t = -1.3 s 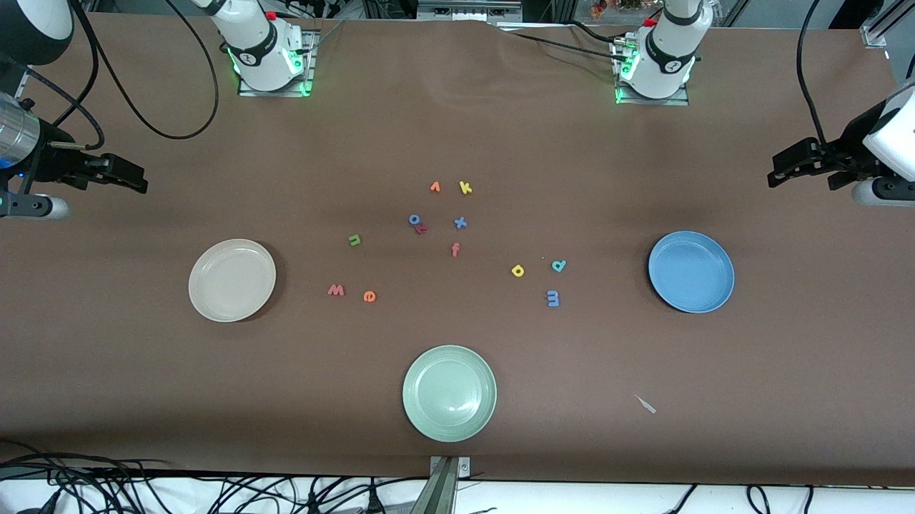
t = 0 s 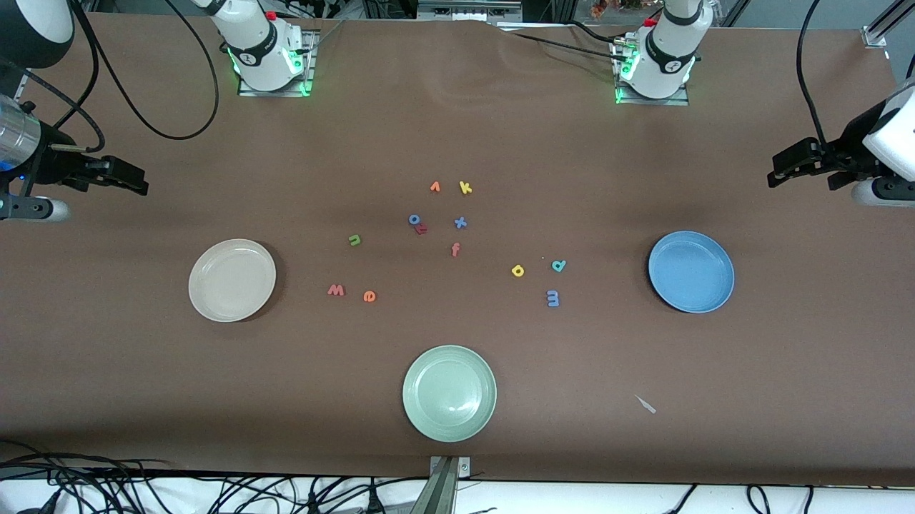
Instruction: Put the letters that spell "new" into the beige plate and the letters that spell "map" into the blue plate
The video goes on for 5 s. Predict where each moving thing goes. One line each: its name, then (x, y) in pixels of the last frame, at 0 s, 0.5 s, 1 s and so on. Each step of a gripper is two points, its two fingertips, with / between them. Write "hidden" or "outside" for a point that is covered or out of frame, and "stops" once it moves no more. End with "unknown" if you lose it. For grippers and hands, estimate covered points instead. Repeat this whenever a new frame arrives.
robot's left gripper: (769, 182)/(826, 184) (769, 182)/(826, 184) (766, 182)/(822, 183) (756, 181)/(811, 183) (779, 186)/(832, 184) (784, 186)/(836, 184) (807, 177)/(860, 183) (815, 179)/(866, 188) (818, 185)/(867, 192) stops
robot's right gripper: (90, 187)/(144, 190) (110, 200)/(162, 201) (179, 233)/(227, 229) (240, 261)/(285, 259) (266, 275)/(308, 274) (283, 281)/(324, 280) (307, 285)/(345, 286) (311, 283)/(348, 286) (315, 287)/(351, 290) (320, 288)/(348, 290) (321, 291)/(346, 293)

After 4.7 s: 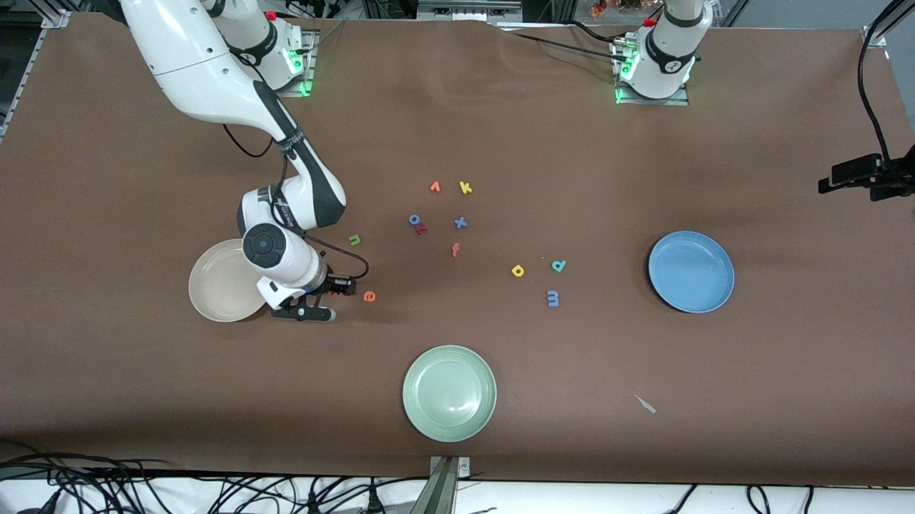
pink letter w: (336, 290) (336, 290) (336, 290) (335, 290) (333, 291) hidden hidden (243, 267) stops
robot's left gripper: (821, 185)/(871, 191) (822, 186)/(872, 191) (825, 190)/(876, 195) (826, 191)/(876, 195) (828, 190)/(878, 195) (833, 190)/(883, 194) (840, 189)/(890, 192) stops
robot's right gripper: (321, 290)/(347, 292) (323, 291)/(343, 293) (326, 292)/(341, 294) (326, 293)/(341, 295) (320, 294)/(336, 295) (298, 289)/(315, 289) (249, 283)/(265, 281) (228, 272)/(245, 269) (223, 273)/(262, 268) (268, 264)/(306, 265) (303, 246)/(340, 249)

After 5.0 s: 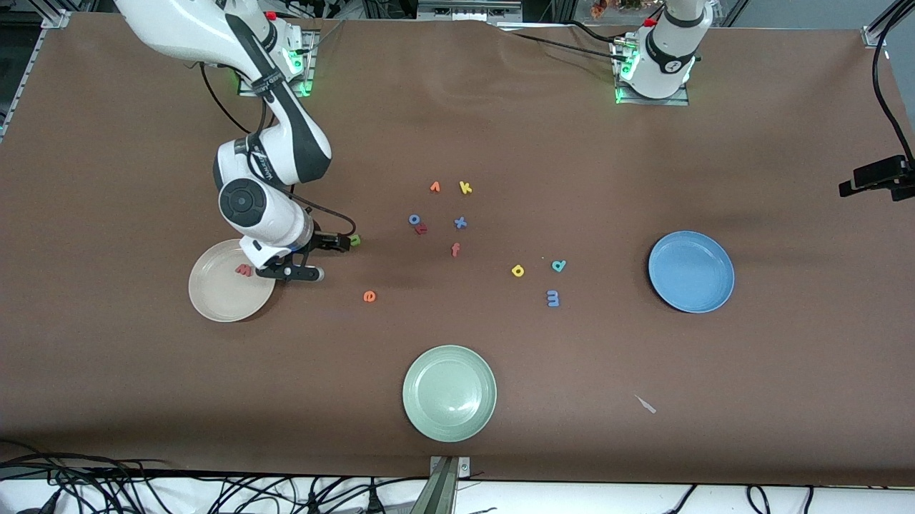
green letter n: (355, 240) (355, 240) (355, 240) (355, 240) (355, 240) (355, 240) (355, 240) (354, 240) (346, 247) (293, 263) (258, 269)
robot's right gripper: (303, 246)/(340, 249) (320, 234)/(356, 236) (333, 233)/(368, 234) (338, 235)/(368, 235) (342, 237)/(366, 237) (344, 238)/(366, 239) (347, 239)/(362, 239) (348, 240)/(360, 240) (342, 245)/(353, 245) (283, 264)/(296, 263) (245, 271)/(258, 269)

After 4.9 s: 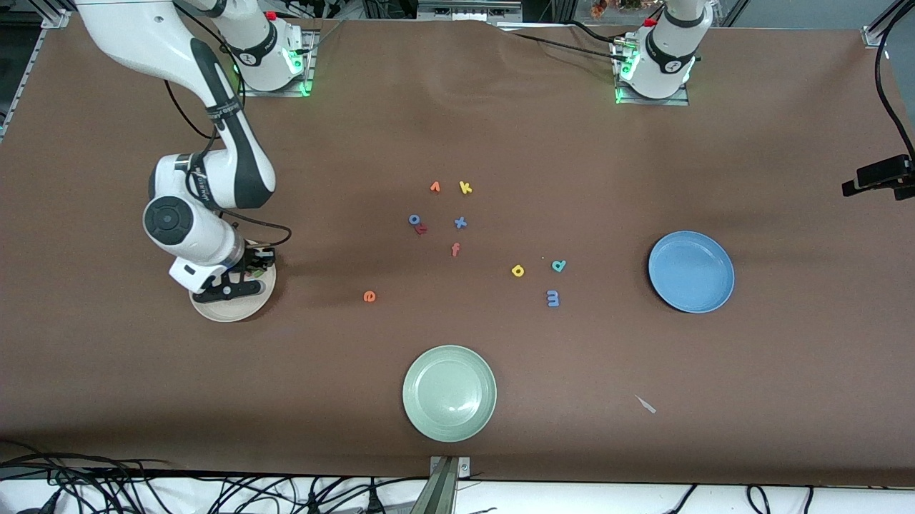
robot's left gripper: (846, 188)/(896, 190) (831, 192)/(885, 191) (820, 195)/(873, 189) (795, 199)/(848, 189) (760, 196)/(814, 191) (628, 206)/(677, 213) (578, 231)/(618, 239) (548, 232)/(584, 242) (552, 245)/(587, 255) (544, 242)/(575, 253) (556, 252)/(570, 256)
robot's right gripper: (250, 270)/(262, 268) (234, 272)/(253, 269) (229, 274)/(269, 269) (240, 273)/(280, 269) (281, 263)/(321, 264) (318, 268)/(355, 273) (339, 283)/(376, 289) (352, 291)/(387, 296) (359, 293)/(382, 297) (362, 294)/(379, 297) (367, 295)/(378, 297)

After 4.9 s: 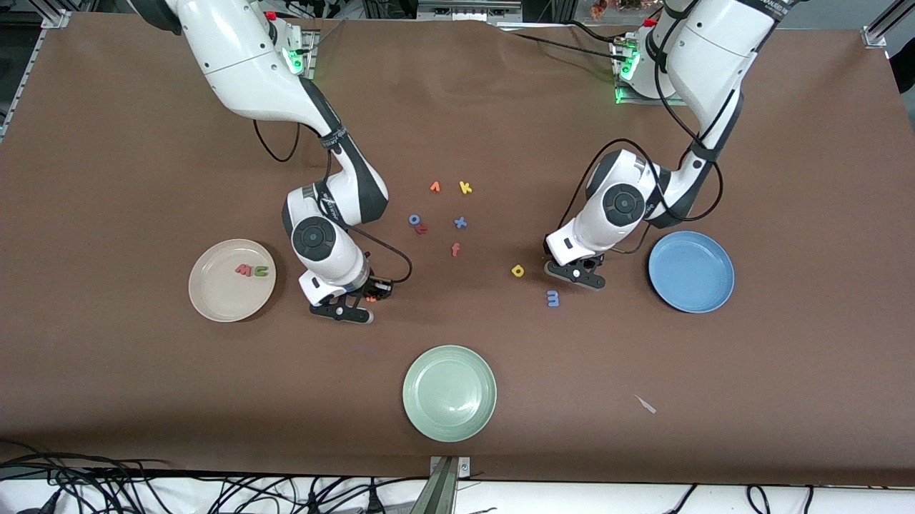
orange letter e: (370, 296) (365, 298) hidden hidden (244, 290) stops
teal letter p: hidden hidden (563, 293) hidden hidden hidden hidden hidden hidden hidden (668, 264)
robot's left gripper: (555, 251)/(571, 256) (559, 257)/(563, 258) (561, 262)/(565, 263) (554, 272)/(583, 280) (553, 277)/(577, 286) (560, 282)/(575, 288) (562, 285)/(572, 288) (616, 285)/(628, 288) (678, 247)/(691, 252) (657, 246)/(691, 259) (576, 268)/(609, 281)
robot's right gripper: (367, 295)/(378, 297) (361, 295)/(372, 297) (306, 288)/(318, 289) (248, 280)/(260, 281) (220, 281)/(242, 282) (217, 274)/(259, 274) (215, 254)/(259, 252) (197, 235)/(244, 231) (136, 185)/(189, 181) (92, 170)/(148, 170) (81, 181)/(137, 183)

